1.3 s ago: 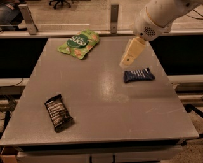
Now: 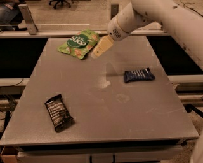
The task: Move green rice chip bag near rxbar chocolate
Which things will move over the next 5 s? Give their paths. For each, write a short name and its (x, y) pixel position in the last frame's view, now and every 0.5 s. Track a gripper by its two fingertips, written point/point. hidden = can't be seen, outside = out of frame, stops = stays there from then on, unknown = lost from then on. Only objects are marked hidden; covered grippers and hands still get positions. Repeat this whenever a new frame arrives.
robot gripper: (93, 56)/(108, 32) (80, 54)/(97, 33) (73, 52)/(91, 35) (69, 50)/(86, 36) (69, 50)/(85, 38) (71, 49)/(82, 41) (72, 49)/(81, 42) stops

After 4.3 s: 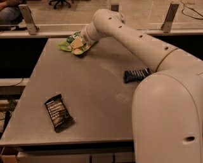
robot gripper: (72, 49)/(81, 42) (72, 49)/(81, 42) (70, 49)/(82, 40) (67, 50)/(84, 36) (67, 50)/(83, 34) (67, 50)/(82, 33) (68, 51)/(83, 35) (70, 51)/(83, 38) (72, 49)/(81, 41) (75, 48)/(80, 43) (75, 46)/(79, 43)

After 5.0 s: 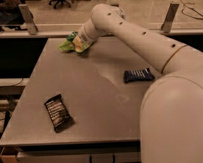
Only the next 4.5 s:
green rice chip bag: (77, 41) (75, 44) (75, 49) (74, 57) (73, 68) (74, 73) (74, 74) (74, 78) stops
robot gripper: (75, 46)/(79, 43) (74, 47)/(77, 44) (75, 51)/(78, 48) (74, 58)/(78, 55) (73, 70)/(76, 66) (73, 75)/(77, 71) (73, 77)/(77, 72) (69, 79)/(81, 62) (73, 78)/(89, 51) (76, 77)/(94, 44)

